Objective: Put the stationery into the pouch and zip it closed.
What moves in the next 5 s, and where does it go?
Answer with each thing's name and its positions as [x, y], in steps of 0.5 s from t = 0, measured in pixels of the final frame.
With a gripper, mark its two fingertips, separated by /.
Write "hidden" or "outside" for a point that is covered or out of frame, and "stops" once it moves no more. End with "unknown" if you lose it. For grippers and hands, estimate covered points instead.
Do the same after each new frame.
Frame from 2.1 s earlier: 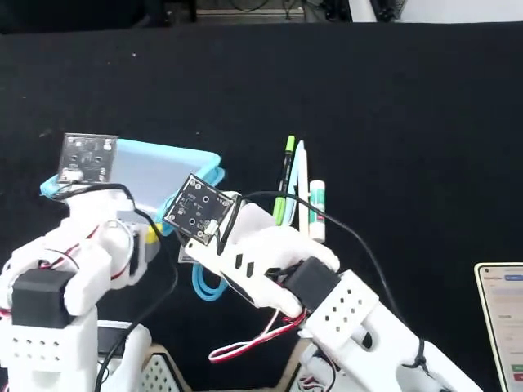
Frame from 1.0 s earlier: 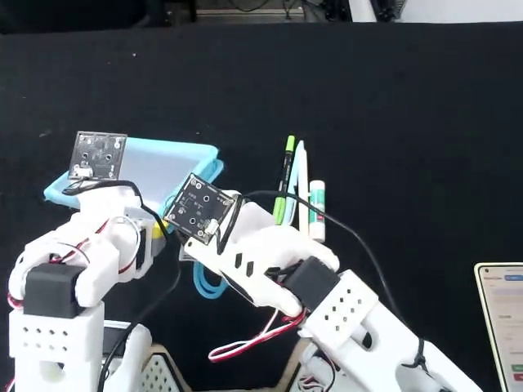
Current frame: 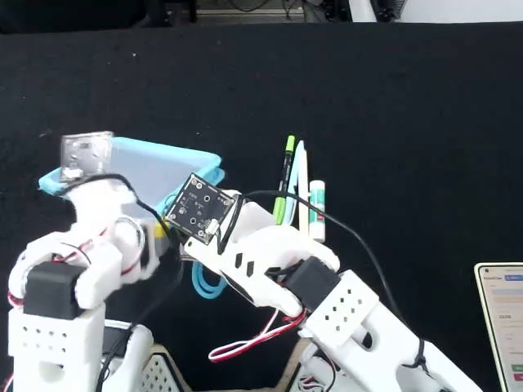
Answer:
blue mesh zipper pouch: [132, 176] [131, 176] [130, 177] [140, 171] [151, 164] [158, 172] [161, 189] [165, 206] stops
eraser with barcode sleeve: [201, 254] [201, 254] [201, 254] [205, 256] [209, 259] [218, 254] [229, 246] [241, 237] stops
left gripper: [137, 210]/[150, 213] [137, 209]/[151, 212] [137, 207]/[151, 210] [121, 201]/[140, 202] [105, 195]/[128, 194] [90, 185]/[120, 186] [75, 175]/[115, 178] [60, 164]/[111, 169] [76, 184]/[121, 188] [99, 211]/[136, 214] [119, 213]/[151, 216]
right gripper: [178, 218]/[185, 211] [177, 219]/[183, 212] [176, 220]/[182, 212] [179, 222]/[185, 215] [182, 225]/[188, 218] [189, 218]/[195, 210] [198, 203]/[205, 196] [208, 189]/[215, 182] stops

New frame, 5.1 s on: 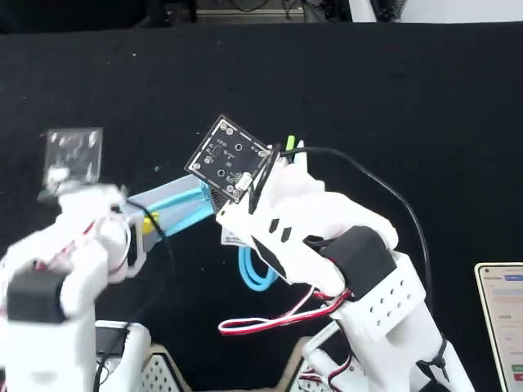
blue mesh zipper pouch: [168, 207] [161, 189] [154, 184] [149, 184] [150, 177] [150, 175] [148, 175] [137, 172] [140, 173] stops
left gripper: [123, 212]/[154, 216] [116, 190]/[127, 190] [103, 187]/[113, 186] [89, 183]/[99, 182] [88, 173]/[97, 172] [88, 169]/[98, 168] [87, 170]/[97, 169] [69, 168]/[78, 166] [77, 168]/[86, 166] [77, 173]/[86, 171] [77, 173]/[86, 171]
right gripper: [210, 188]/[217, 180] [212, 191]/[219, 183] [215, 194]/[222, 187] [222, 188]/[229, 181] [242, 175]/[254, 165] [266, 171]/[291, 154] [277, 189]/[303, 173] [305, 199]/[333, 191] [311, 203]/[337, 200] [313, 198]/[332, 200] [315, 199]/[332, 198]

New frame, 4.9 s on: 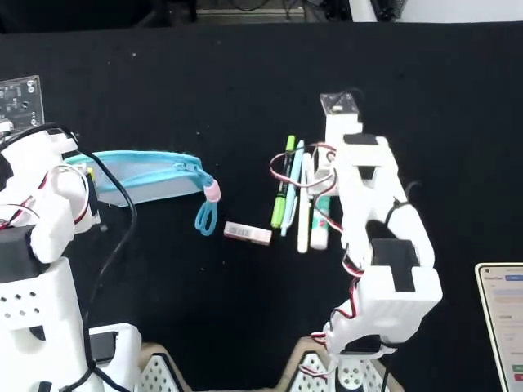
blue mesh zipper pouch: [140, 176] [140, 176] [140, 176] [140, 178] [140, 178] [140, 178] [164, 190] [170, 190] [170, 191] [168, 191] [165, 189]
green and white glue stick: [321, 219] [332, 202] [336, 209] [341, 206] [283, 191] [185, 170] [177, 172] [181, 174] [155, 188] [146, 192] [144, 192]
left gripper: [77, 173]/[86, 171] [77, 173]/[86, 171] [77, 173]/[86, 171] [77, 175]/[86, 173] [77, 176]/[86, 174] [77, 176]/[86, 174] [105, 187]/[114, 187] [112, 189]/[121, 189] [113, 189]/[122, 189] [110, 190]/[119, 189] [106, 190]/[115, 189]
right gripper: [315, 201]/[332, 202] [319, 193]/[334, 185] [321, 198]/[337, 190] [325, 189]/[341, 181] [264, 179]/[282, 164] [160, 167]/[182, 143] [155, 169]/[175, 146] [163, 172]/[182, 151] [170, 198]/[194, 166] [191, 215]/[214, 183] [216, 228]/[236, 200]

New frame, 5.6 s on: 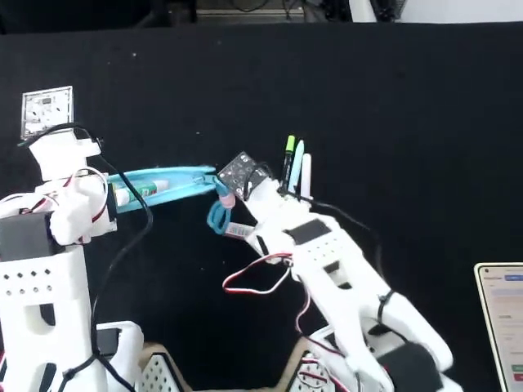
eraser with barcode sleeve: [248, 234] [247, 232] [249, 234] [250, 229] [274, 212] [313, 223] [351, 234] [348, 228] [349, 229] [339, 204] [262, 179]
right gripper: [246, 244]/[262, 220] [248, 242]/[260, 225] [248, 244]/[260, 226] [249, 237]/[257, 222] [268, 218]/[279, 206] [303, 224]/[317, 214] [339, 229]/[355, 221] [335, 221]/[353, 212] [336, 220]/[351, 213] [327, 198]/[342, 189] [244, 176]/[263, 159]

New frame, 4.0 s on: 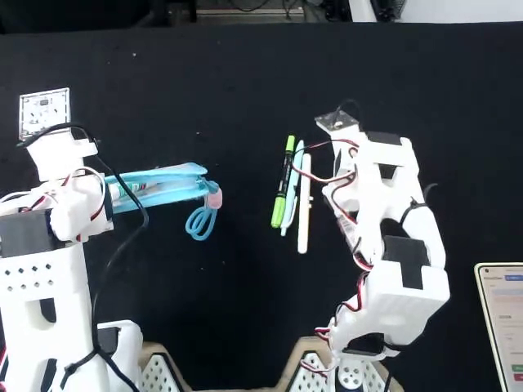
eraser with barcode sleeve: [349, 229] [339, 204] [262, 179] [167, 170] [161, 178] [161, 185] [157, 197] stops
right gripper: [336, 220]/[351, 213] [327, 198]/[342, 189] [244, 176]/[263, 159] [150, 169]/[165, 149] [145, 176]/[160, 158] [148, 187]/[164, 167] [160, 197]/[180, 172] [236, 158]/[265, 142] [311, 183]/[347, 183] [297, 188]/[324, 189] [297, 187]/[320, 190]

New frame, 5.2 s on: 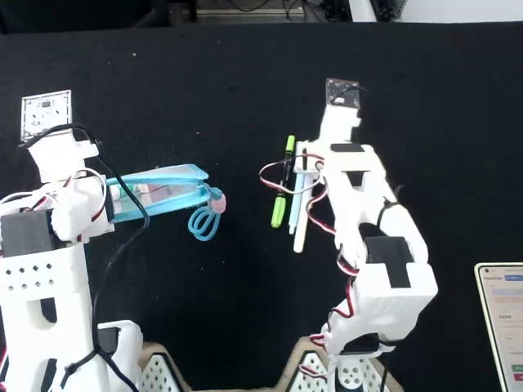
white pastel pen: [306, 203] [306, 203] [306, 203] [306, 203] [316, 196] [329, 187] [342, 178] [288, 179] [219, 181] [182, 154] [165, 181]
right gripper: [297, 187]/[320, 190] [300, 187]/[319, 190] [303, 185]/[318, 189] [305, 181]/[319, 184] [312, 174]/[324, 175] [319, 167]/[331, 164] [327, 160]/[339, 154] [274, 160]/[289, 147] [205, 161]/[226, 141] [164, 135]/[183, 119] [151, 180]/[164, 163]

